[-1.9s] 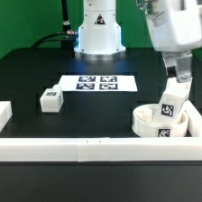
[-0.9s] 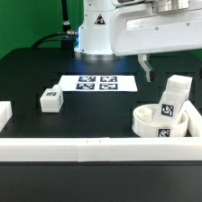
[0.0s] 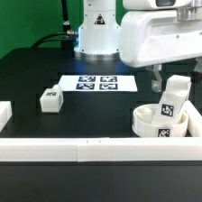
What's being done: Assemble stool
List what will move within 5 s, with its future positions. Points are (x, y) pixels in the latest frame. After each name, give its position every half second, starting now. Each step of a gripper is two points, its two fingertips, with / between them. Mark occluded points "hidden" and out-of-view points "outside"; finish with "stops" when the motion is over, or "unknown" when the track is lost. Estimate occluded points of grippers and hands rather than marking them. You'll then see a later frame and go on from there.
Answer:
white stool leg: (169, 107) (169, 107) (168, 108) (167, 108) (170, 109) (163, 109) (161, 109) stops
white stool leg: (176, 95) (176, 95) (177, 96) (177, 96) (175, 95) (179, 97) (181, 97) stops
gripper: (163, 89)/(193, 83) (164, 93)/(185, 85) (156, 101)/(177, 92) (161, 99)/(172, 94) (161, 97)/(180, 96) (154, 95)/(174, 98) (131, 80)/(170, 83) (109, 73)/(148, 76) (78, 80)/(115, 83) (45, 85)/(81, 88) (21, 97)/(54, 101)

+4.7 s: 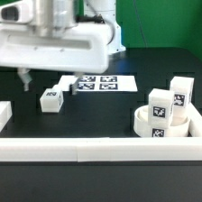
white stool leg: (52, 99) (52, 99) (52, 99) (52, 99) (52, 99) (52, 99) (51, 99) (71, 89) (90, 77) (106, 73) (122, 71)
gripper: (36, 89)/(71, 92) (23, 97)/(56, 100) (31, 96)/(62, 96) (37, 96)/(68, 96) (38, 97)/(68, 96) (37, 100)/(61, 100) (41, 100)/(57, 100) (65, 86)/(82, 88) (78, 78)/(95, 80) (95, 70)/(113, 72) (111, 66)/(129, 68)

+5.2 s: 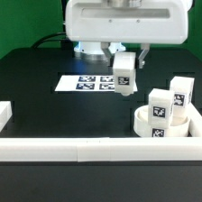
white stool leg: (125, 73) (148, 67) (149, 73) (150, 79) (151, 84) (151, 89) (147, 90) stops
gripper: (119, 65)/(137, 66) (139, 58)/(158, 57) (139, 64)/(158, 64) (140, 69)/(159, 68) (140, 74)/(159, 74) (141, 79)/(160, 79) (139, 81)/(161, 81) (132, 67)/(168, 67) (128, 61)/(165, 61) (127, 68)/(163, 67) (129, 70)/(165, 68)

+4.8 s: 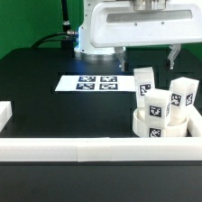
white round stool seat: (160, 123) (160, 123) (160, 123) (160, 123) (163, 123) (162, 124) (160, 124) (155, 124) (151, 123) stops
white stool leg: (158, 109) (158, 109) (158, 109) (158, 109) (154, 108) (151, 108) (145, 107) (135, 105) (131, 104) stops
white stool leg: (182, 98) (182, 98) (182, 98) (182, 98) (185, 101) (186, 103) (183, 105) (178, 108) (174, 108) stops
white stool leg: (145, 90) (146, 90) (146, 90) (148, 90) (152, 90) (156, 90) (158, 91) stops
gripper: (129, 71)/(164, 69) (130, 77)/(166, 75) (134, 79)/(162, 77) (139, 79)/(157, 78) (144, 78)/(161, 79) (148, 77)/(161, 80) (153, 78)/(157, 81) (157, 77)/(153, 82) (157, 74)/(150, 82) (156, 66)/(160, 74) (147, 68)/(174, 71)

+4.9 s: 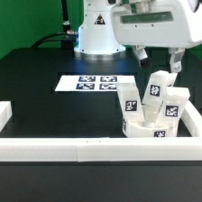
white round stool seat: (150, 123) (150, 123) (150, 123) (150, 123) (151, 123) (151, 122) (153, 122) (160, 122) (162, 122) stops
white stool leg: (131, 104) (131, 104) (131, 104) (131, 104) (131, 102) (131, 101) (133, 101) (139, 100) (140, 99) (142, 97) (143, 96)
white stool leg: (173, 108) (173, 108) (173, 108) (173, 108) (173, 107) (172, 106) (173, 107) (177, 108) (178, 108) (173, 109) (171, 109)
white stool leg: (158, 92) (158, 92) (158, 92) (158, 92) (160, 92) (159, 92) (161, 93) (166, 94) (167, 93) (168, 93) (169, 93)
gripper: (148, 68)/(172, 71) (144, 71)/(179, 70) (151, 71)/(187, 67) (155, 78)/(180, 69) (153, 81)/(170, 74) (155, 80)/(167, 75) (152, 80)/(170, 78) (160, 79)/(179, 79) (161, 79)/(176, 80) (166, 79)/(173, 81) (171, 78)/(172, 82)

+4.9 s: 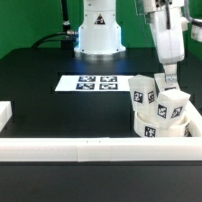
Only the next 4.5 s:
gripper: (170, 78)/(172, 82) (172, 70)/(176, 77) (169, 66)/(186, 71) (162, 69)/(195, 69) (159, 71)/(197, 68) (156, 76)/(191, 70) (165, 75)/(188, 69) (165, 77)/(179, 70) (168, 82)/(171, 73) (169, 83)/(171, 77)

